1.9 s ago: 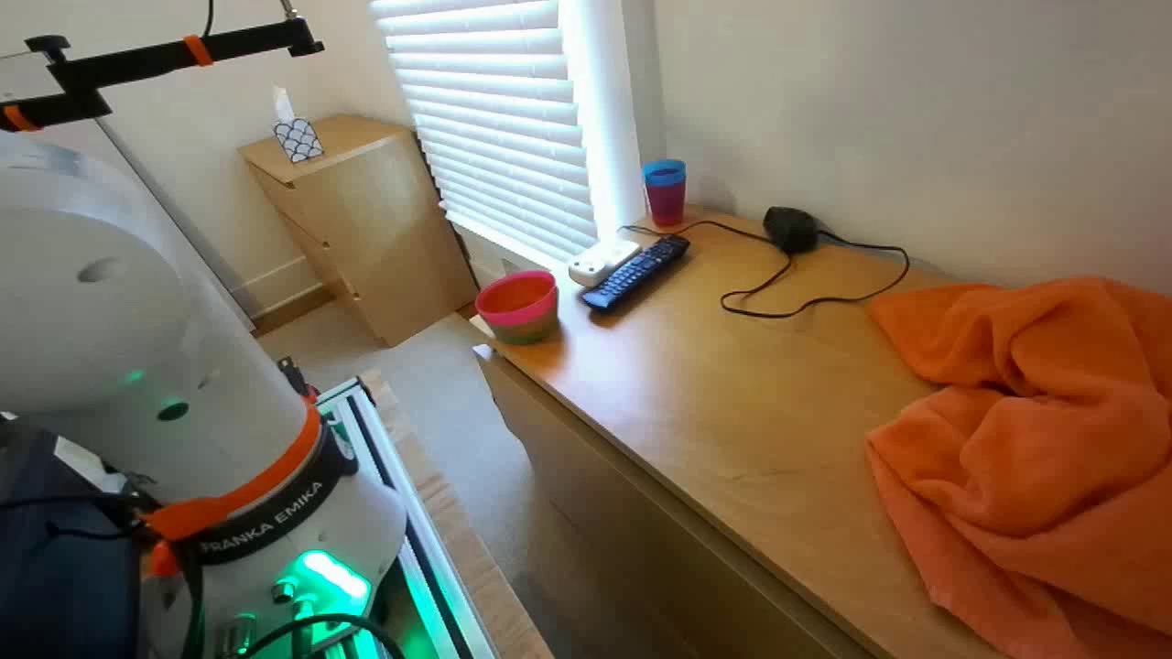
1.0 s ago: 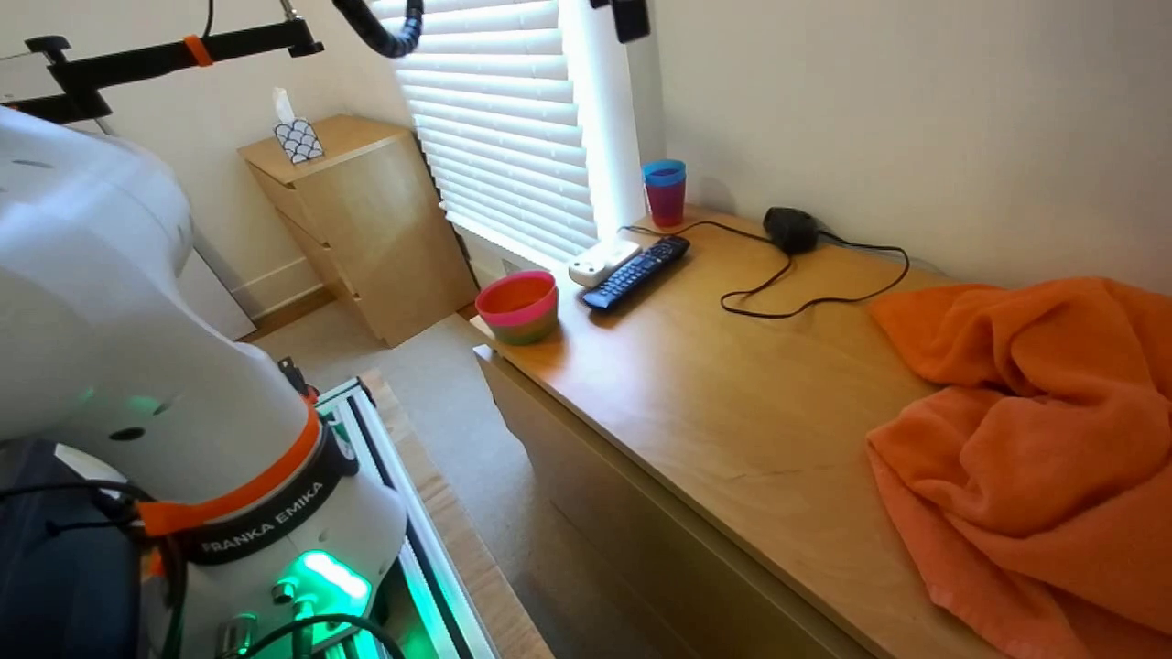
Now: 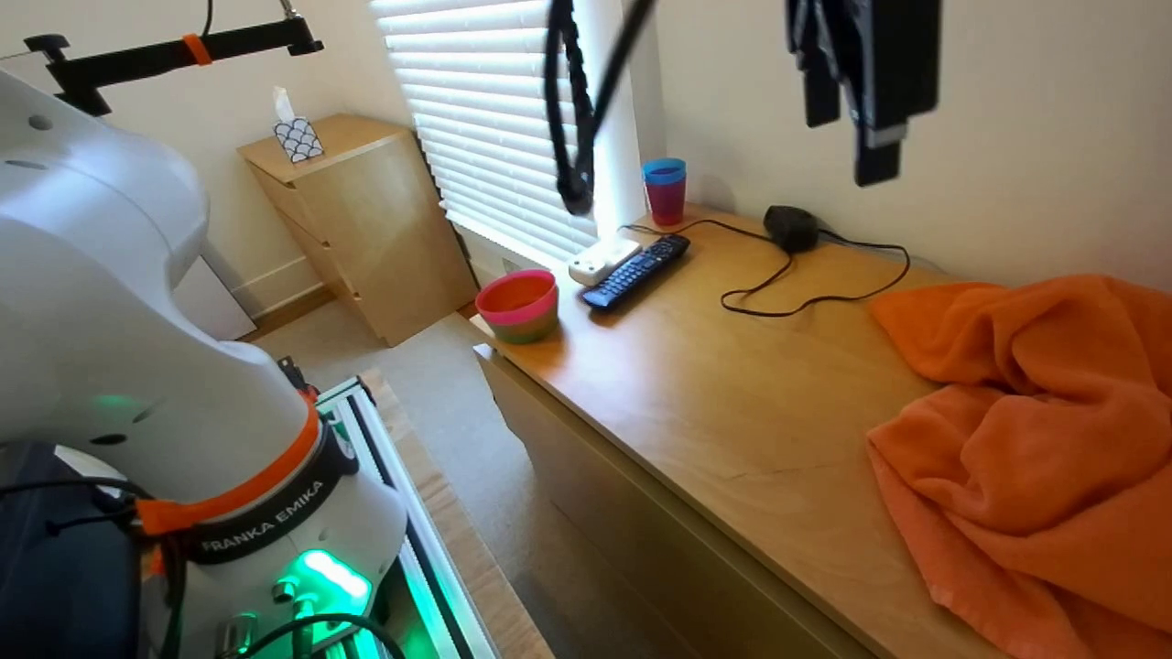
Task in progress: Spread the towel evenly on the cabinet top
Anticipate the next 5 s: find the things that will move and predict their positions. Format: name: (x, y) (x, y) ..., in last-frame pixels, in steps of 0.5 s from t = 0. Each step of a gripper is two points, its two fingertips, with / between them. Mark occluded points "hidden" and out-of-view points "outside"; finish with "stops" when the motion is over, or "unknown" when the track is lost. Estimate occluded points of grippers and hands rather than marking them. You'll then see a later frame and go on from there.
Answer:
orange towel: (1053, 467) (1053, 467) (1053, 467) (1053, 467) (1053, 467) (1053, 467) (1035, 460) (971, 370) (946, 232) (881, 123) (902, 150)
gripper: (876, 182)/(825, 130) (1048, 334)/(976, 248) (1108, 281)/(1003, 211) (1093, 270)/(985, 222) (1126, 326)/(1026, 276) (1090, 311)/(1047, 288) (998, 300)/(992, 296) (962, 138)/(955, 135) outside outside outside

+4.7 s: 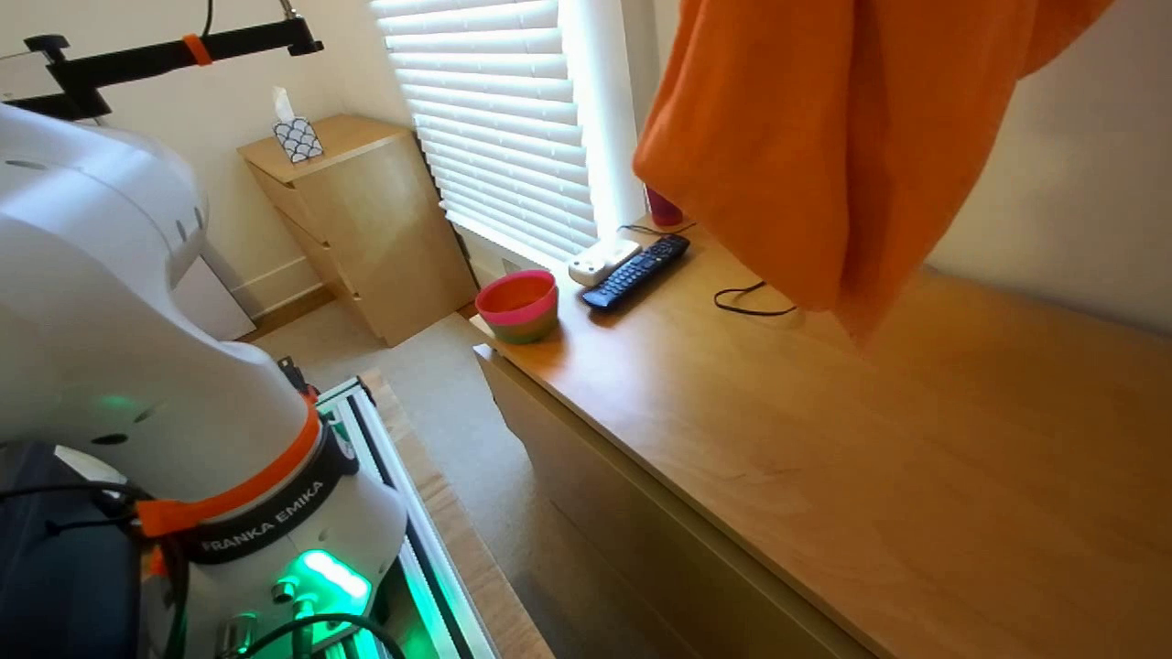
orange towel: (852, 92) (927, 180) (1002, 268) (1053, 330) (1003, 299) (907, 342) (875, 366) stops
gripper: outside outside outside outside outside (785, 141)/(783, 129) (760, 177)/(746, 128) (870, 320)/(841, 233) (923, 316)/(912, 229) (944, 489)/(980, 403) (975, 531)/(1032, 454)

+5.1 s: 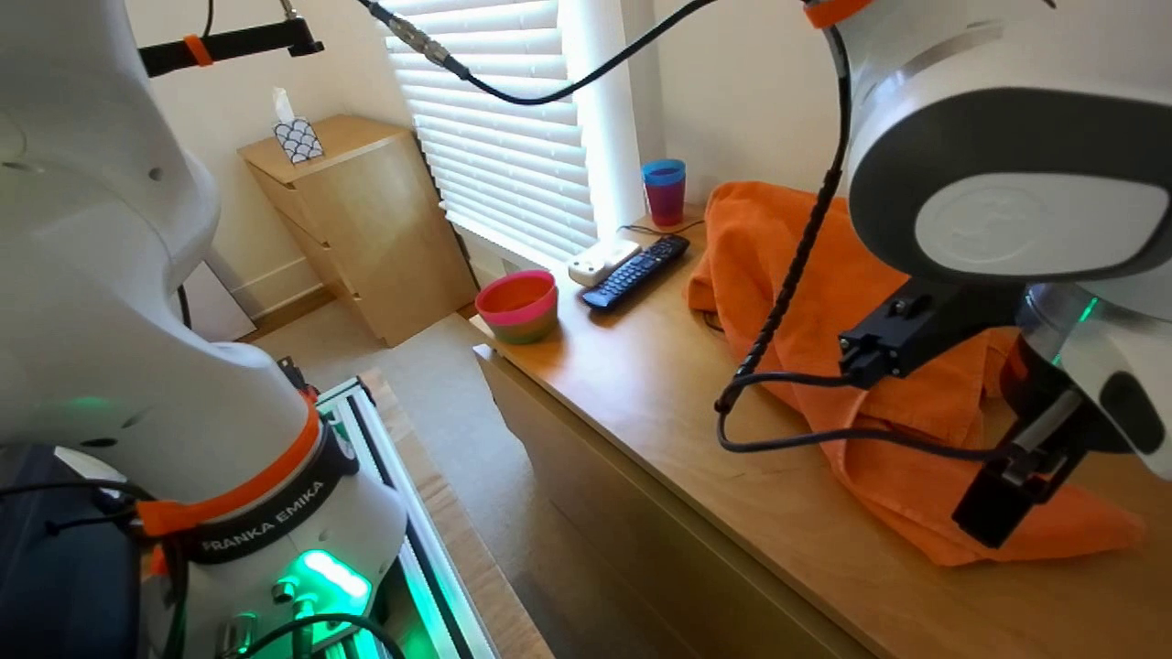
orange towel: (875, 366) (875, 366) (875, 366) (875, 366) (875, 366) (875, 366) (876, 369) (879, 371) (915, 341) (947, 311) (1007, 285)
gripper: (978, 535)/(1036, 461) (979, 536)/(1016, 493) (1033, 476)/(1035, 473) (943, 484)/(961, 461) (929, 520)/(971, 460) (923, 531)/(967, 465) (944, 538)/(963, 509) (952, 531)/(953, 528) (1101, 424)/(1102, 420) outside outside

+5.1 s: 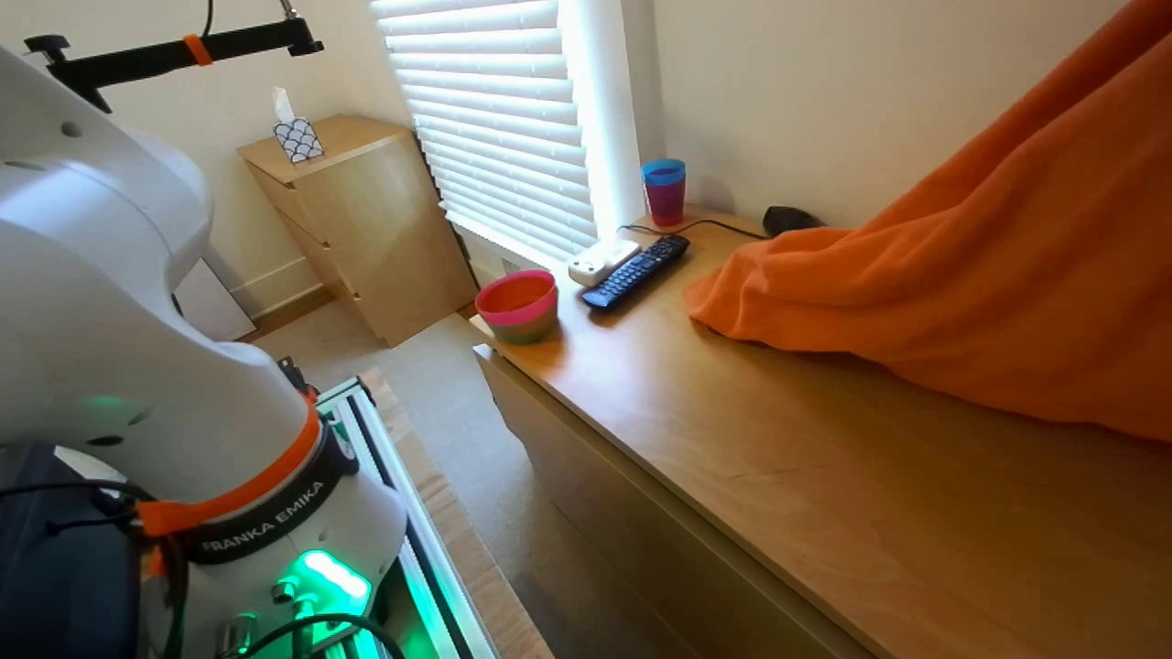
orange towel: (1025, 278) (1023, 327) (1008, 381) (985, 421) stops
gripper: outside outside outside outside (1134, 73)/outside (1104, 138)/(1040, 56) (981, 184)/(913, 109) (966, 286)/(894, 210) (997, 273)/(902, 207) (1054, 271)/(933, 228) (1087, 260)/(961, 229)

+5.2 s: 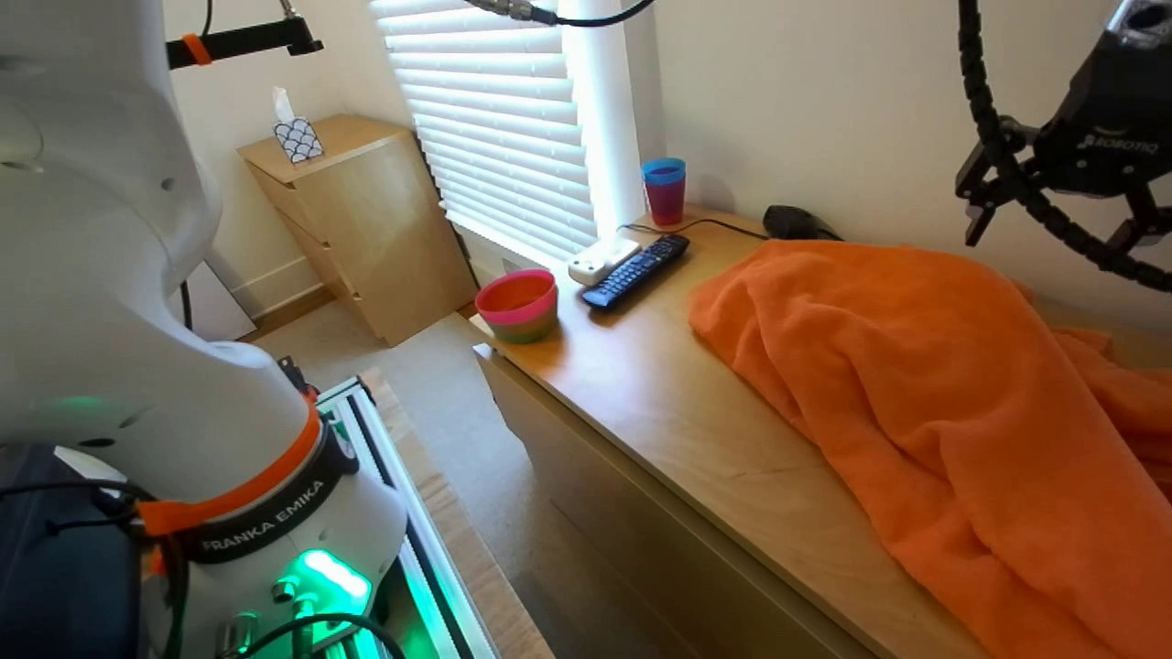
orange towel: (985, 421) (985, 421) (985, 421) (985, 421) (984, 417) (975, 413) (953, 417) (920, 431) (875, 436) (885, 445) (888, 449)
gripper: (1099, 269)/(976, 248) (1062, 304)/(973, 293) (1052, 316)/(986, 309) (1017, 314)/(1009, 313) (985, 270)/(983, 270) (908, 180)/(905, 180) (758, 146)/(755, 146) (598, 168)/(596, 168) (502, 207)/(479, 202) (501, 160)/(435, 143) (513, 177)/(449, 149)

